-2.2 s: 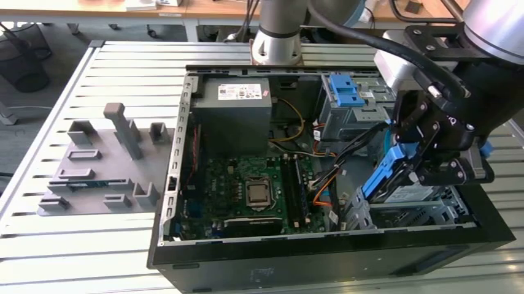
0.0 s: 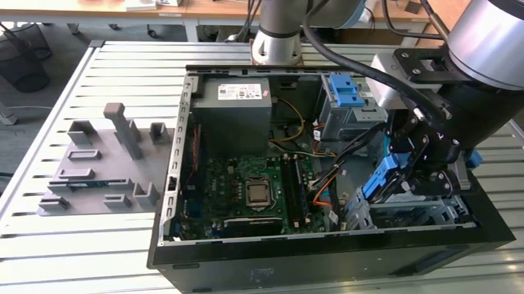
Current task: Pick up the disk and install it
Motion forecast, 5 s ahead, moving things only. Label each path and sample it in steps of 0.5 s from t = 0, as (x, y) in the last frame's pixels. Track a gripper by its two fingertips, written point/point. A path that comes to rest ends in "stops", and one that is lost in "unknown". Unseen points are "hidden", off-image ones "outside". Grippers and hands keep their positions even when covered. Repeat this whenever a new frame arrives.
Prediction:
hard disk in blue caddy: (413, 182) (410, 184) (408, 186) (406, 187) (404, 188) (404, 189) (404, 189) (403, 190) (399, 194) (390, 205) (388, 207)
gripper: (387, 172)/(395, 190) (386, 173)/(393, 191) (385, 175)/(392, 193) (384, 176)/(391, 194) (383, 178)/(390, 196) (382, 178)/(389, 196) (382, 178)/(389, 196) (381, 179)/(388, 197) (381, 177)/(389, 200) (381, 177)/(389, 200) (383, 184)/(386, 193)

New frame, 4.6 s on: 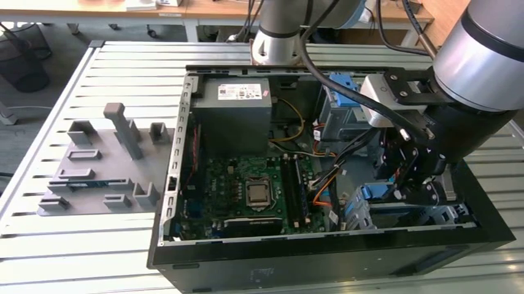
gripper: (381, 177)/(389, 199) (383, 184)/(386, 193) (384, 188)/(384, 189) (384, 188)/(384, 189) (384, 188)/(384, 189) (385, 188)/(385, 189) (394, 188)/(394, 188) (405, 187)/(405, 188) (408, 184)/(408, 185) (412, 179)/(412, 180) (416, 177)/(416, 177)

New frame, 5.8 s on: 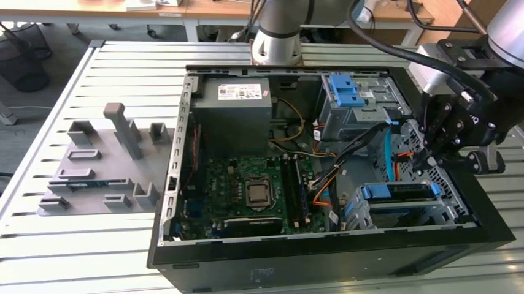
gripper: (420, 167)/(420, 167) (417, 160)/(417, 161) (416, 155)/(416, 155) (416, 154)/(416, 155) (416, 154)/(417, 155) (416, 151)/(419, 156) (416, 150)/(421, 158) (416, 151)/(421, 159) (415, 152)/(420, 159) (414, 154)/(420, 161) (416, 156)/(418, 160)

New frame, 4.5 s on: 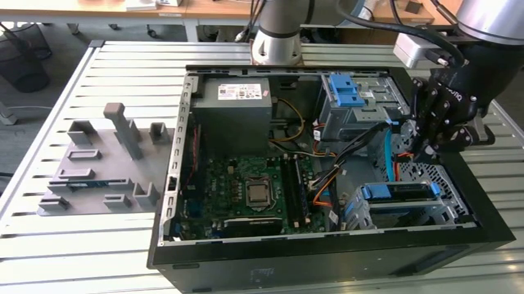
gripper: (414, 154)/(420, 161) (416, 156)/(418, 160) (414, 155)/(416, 158) (411, 154)/(413, 157) (410, 161)/(412, 165) (410, 162)/(412, 165) (412, 167)/(414, 171) (414, 174)/(416, 178) (412, 174)/(414, 178) (412, 176)/(414, 180) (412, 179)/(414, 183)

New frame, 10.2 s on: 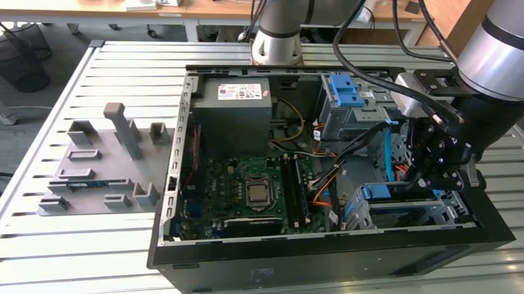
gripper: (409, 181)/(413, 189) (411, 179)/(415, 187) (412, 178)/(415, 185) (414, 181)/(414, 182) (414, 181)/(414, 181) (414, 181)/(414, 181) (414, 181)/(414, 181) (408, 181)/(408, 181) (404, 180)/(405, 180) (407, 175)/(407, 176) (410, 170)/(410, 170)

